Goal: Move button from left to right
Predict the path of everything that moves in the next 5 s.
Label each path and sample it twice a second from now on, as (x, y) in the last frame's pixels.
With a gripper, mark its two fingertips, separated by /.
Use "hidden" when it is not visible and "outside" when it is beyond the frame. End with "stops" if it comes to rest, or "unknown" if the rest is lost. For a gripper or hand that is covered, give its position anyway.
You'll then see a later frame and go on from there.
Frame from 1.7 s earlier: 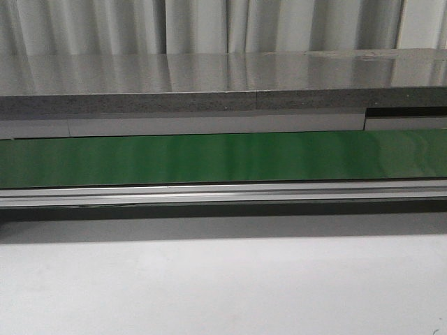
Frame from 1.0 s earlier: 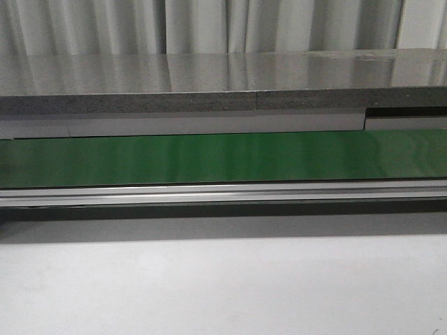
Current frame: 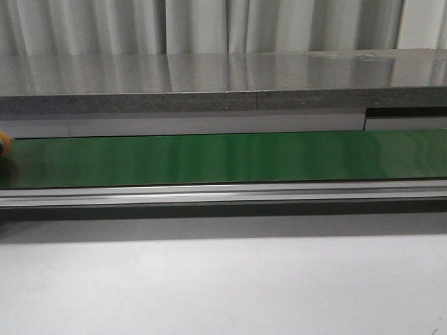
yellow-capped black push button: (2, 146) (19, 152) (48, 152) (80, 151) (113, 151) (148, 150) (182, 149) (215, 149) (248, 148) (278, 148) (306, 147)

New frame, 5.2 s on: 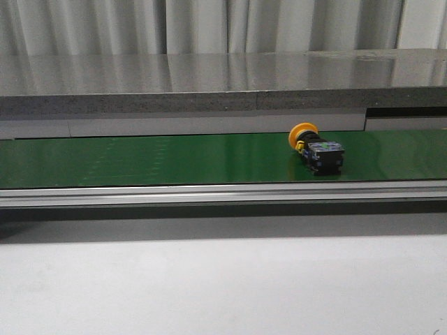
yellow-capped black push button: (316, 147) (344, 147) (372, 146) (403, 145) (410, 133) hidden hidden hidden hidden hidden hidden
robot's right gripper: outside outside (410, 99)/outside (402, 139)/outside (411, 145)/(440, 144) outside outside outside outside outside outside

